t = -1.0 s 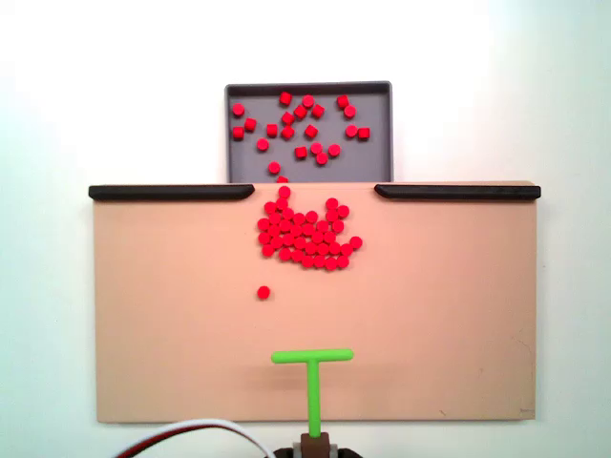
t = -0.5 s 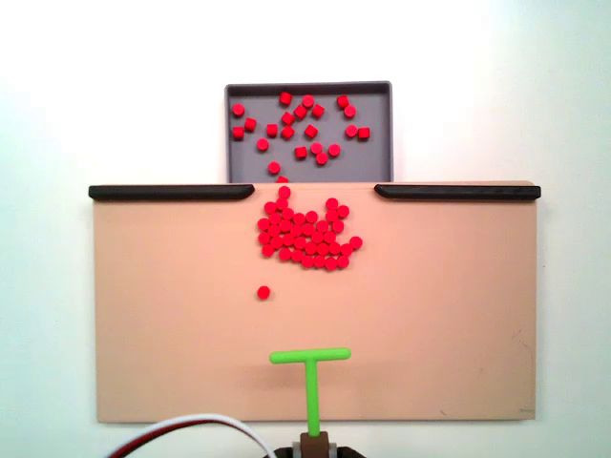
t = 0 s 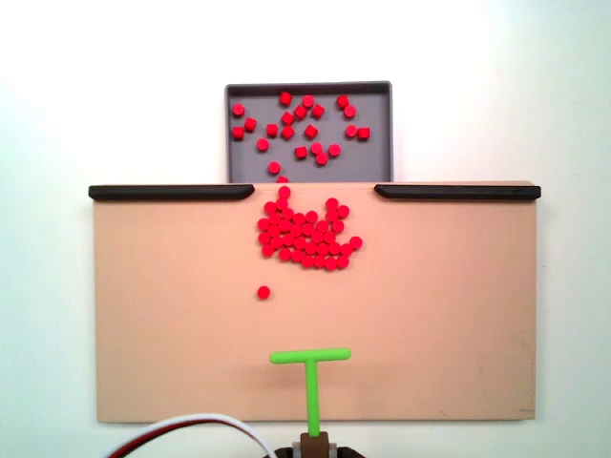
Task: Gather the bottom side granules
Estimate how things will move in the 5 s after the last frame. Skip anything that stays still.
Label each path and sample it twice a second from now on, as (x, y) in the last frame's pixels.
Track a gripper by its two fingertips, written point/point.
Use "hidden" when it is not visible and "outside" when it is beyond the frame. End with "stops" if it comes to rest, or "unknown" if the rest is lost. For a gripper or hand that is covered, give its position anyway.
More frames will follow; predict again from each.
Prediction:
green T-shaped pusher with brown handle: (312, 401) (311, 401) (308, 401) (306, 401) (304, 401) (302, 401) (283, 388) (280, 383) (276, 375) (274, 362) (270, 329)
red cylindrical granule: (264, 293) (264, 293) (264, 293) (264, 293) (264, 293) (264, 293) (264, 293) (264, 293) (264, 293) (263, 290) (263, 275)
black robot gripper: (296, 444)/(333, 444) (295, 444)/(332, 444) (293, 444)/(330, 444) (290, 444)/(328, 444) (288, 444)/(325, 444) (286, 444)/(323, 444) (266, 425)/(301, 425) (263, 415)/(296, 416) (259, 406)/(291, 408) (257, 394)/(288, 396) (253, 364)/(284, 366)

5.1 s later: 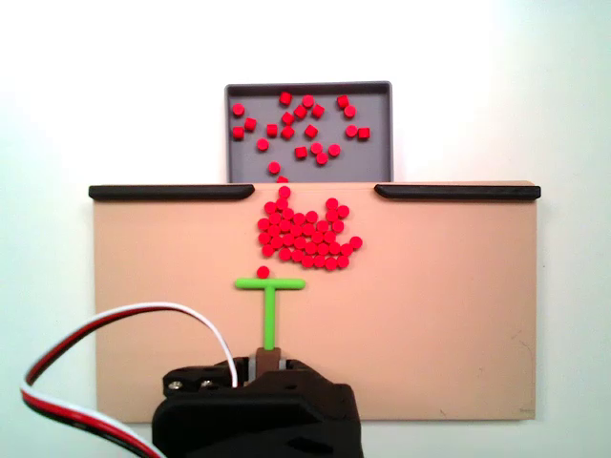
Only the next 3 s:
green T-shaped pusher with brown handle: (269, 323) (271, 297) (267, 306) (271, 349) (296, 394) (324, 397) (300, 397)
red cylindrical granule: (263, 272) (254, 249) stops
black robot gripper: (252, 358)/(284, 360) (254, 334)/(285, 336) (249, 344)/(280, 347) (251, 389)/(285, 392) (278, 435)/(315, 436) (306, 439)/(343, 439) (288, 440)/(325, 437)

